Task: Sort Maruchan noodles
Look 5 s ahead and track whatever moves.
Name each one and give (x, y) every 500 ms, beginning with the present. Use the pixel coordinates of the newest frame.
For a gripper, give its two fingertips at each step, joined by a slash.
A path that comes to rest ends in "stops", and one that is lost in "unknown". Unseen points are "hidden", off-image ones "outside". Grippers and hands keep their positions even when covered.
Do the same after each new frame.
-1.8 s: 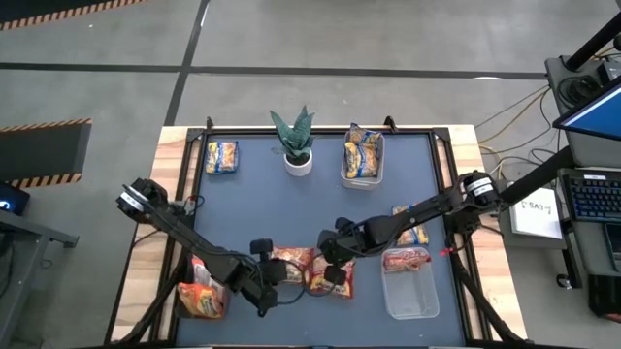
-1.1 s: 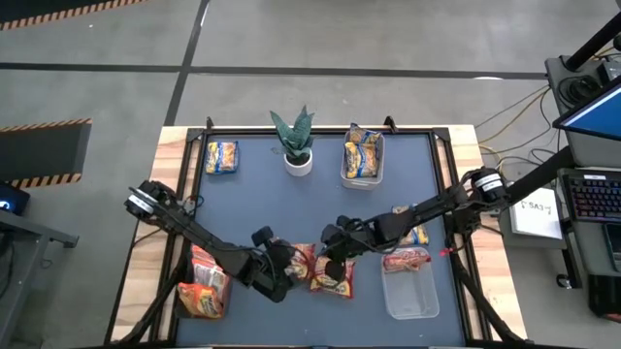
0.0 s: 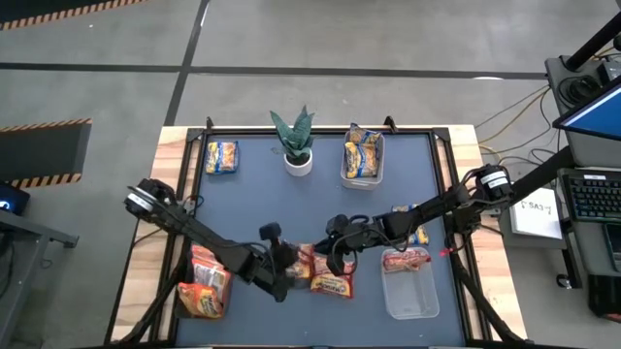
red Maruchan noodle packet: (294, 261) (294, 261) (294, 243) (292, 244) stops
robot's left gripper: (299, 246)/(299, 246) (301, 260)/(301, 260) (302, 247)/(302, 247) (283, 252)/(283, 252) (280, 250)/(280, 250) (278, 250)/(278, 250) (278, 250)/(278, 250) (279, 250)/(279, 250) (279, 250)/(279, 250) stops
robot's right gripper: (314, 249)/(314, 248) (314, 250)/(315, 248) (316, 250)/(316, 248) (311, 243)/(316, 234) (306, 235)/(314, 225) (306, 232)/(313, 223) (300, 240)/(306, 231) (294, 245)/(299, 236) stops

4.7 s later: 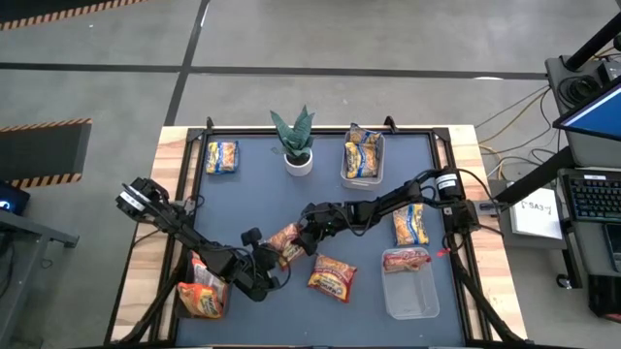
red Maruchan noodle packet: (288, 244) (289, 246) (289, 247) (289, 248) (289, 248) (289, 248) (290, 249) (290, 251) (302, 249) stops
robot's left gripper: (281, 252)/(281, 252) (281, 249)/(283, 255) (280, 248)/(284, 256) (281, 248)/(284, 258) (281, 250)/(285, 259) (278, 246)/(282, 261) (285, 242)/(291, 257) (288, 239)/(294, 252) (282, 242)/(290, 254) (282, 246)/(290, 259) (290, 250)/(292, 255)
robot's right gripper: (292, 244)/(295, 238) (292, 244)/(295, 239) (291, 244)/(295, 239) (291, 245)/(295, 239) (292, 245)/(294, 239) (292, 245)/(295, 240) (292, 248)/(294, 243) (292, 246)/(293, 245) (298, 242)/(298, 240) (311, 244)/(311, 244) (319, 236)/(320, 235)

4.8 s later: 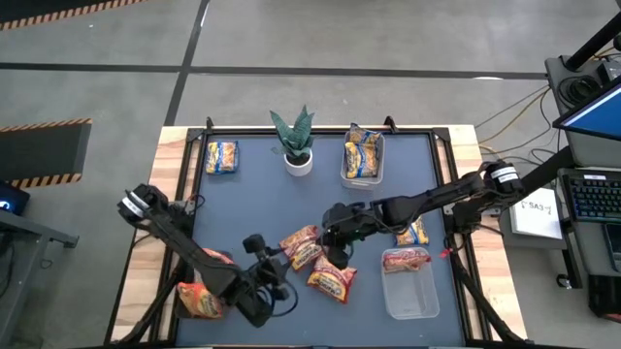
robot's left gripper: (288, 247)/(293, 257) (293, 253)/(294, 253) (293, 254)/(293, 254) (291, 256)/(291, 256) (290, 257)/(290, 257) (290, 257)/(290, 257) (292, 256)/(293, 259) (288, 250)/(291, 259) (289, 257)/(291, 266) stops
robot's right gripper: (316, 242)/(316, 242) (319, 234)/(320, 230) (320, 230)/(327, 219) (310, 246)/(319, 233) (301, 252)/(308, 239) (299, 254)/(302, 244) (299, 252)/(301, 245) (301, 250)/(303, 242) (318, 242)/(320, 233) (316, 245)/(321, 234) (307, 246)/(315, 232)

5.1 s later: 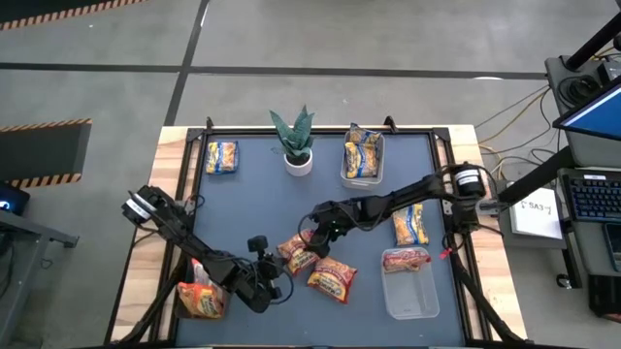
red Maruchan noodle packet: (300, 252) (299, 252) (298, 252) (299, 254) (313, 255) (347, 255) (393, 271) (404, 268) stops
robot's left gripper: (287, 259)/(287, 259) (288, 260)/(288, 260) (288, 261)/(288, 261) (284, 252)/(284, 252) (277, 237)/(277, 237) (273, 229)/(273, 229) stops
robot's right gripper: (304, 250)/(311, 237) (298, 255)/(302, 246) (299, 253)/(301, 247) (299, 251)/(300, 246) (302, 248)/(303, 243) (351, 255)/(349, 248) (404, 277)/(401, 270) (408, 275)/(406, 268) (406, 277)/(404, 267) (406, 276)/(404, 265) (403, 271)/(401, 260)

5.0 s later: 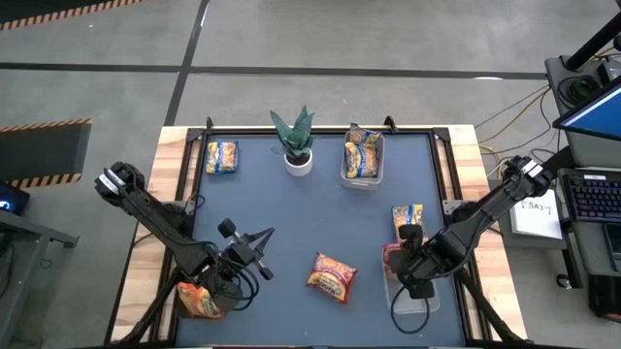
robot's left gripper: (274, 228)/(274, 228) (274, 228)/(274, 228) (274, 227)/(274, 227) (290, 228)/(290, 228) (298, 212)/(298, 212) (303, 197)/(303, 197) (305, 179)/(305, 179) (308, 175)/(308, 175) stops
robot's right gripper: (403, 271)/(401, 260) (394, 265)/(392, 255) (376, 236)/(377, 229) (355, 191)/(355, 188) (361, 152)/(361, 150) (359, 151)/(363, 140) (358, 150)/(360, 138) (357, 153)/(358, 144) (358, 148)/(358, 148) (358, 138)/(358, 138) (355, 141)/(355, 141)

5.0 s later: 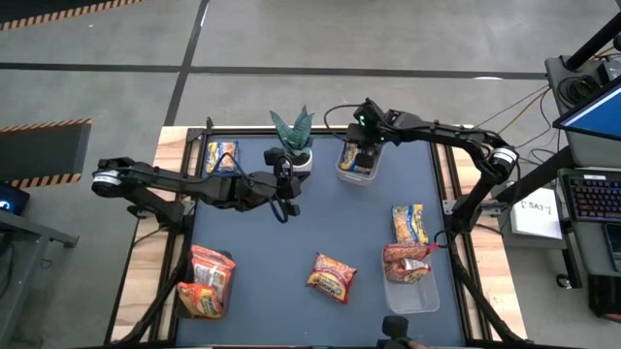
robot's left gripper: (309, 171)/(309, 171) (308, 172)/(308, 172) (309, 172)/(309, 172) (309, 172)/(309, 172) (309, 172)/(309, 172) (309, 172)/(309, 172) (311, 182)/(311, 182) (313, 192)/(313, 192) (315, 252)/(315, 252) (317, 267)/(317, 268) (316, 257)/(319, 267)
robot's right gripper: (355, 141)/(355, 141) (354, 144)/(355, 135) (354, 150)/(355, 141) (355, 144)/(355, 144) (358, 132)/(358, 132) (363, 129)/(363, 129) (351, 181)/(351, 181) (373, 203)/(373, 203) (370, 205)/(370, 205) (363, 208)/(363, 208) (377, 204)/(377, 204)

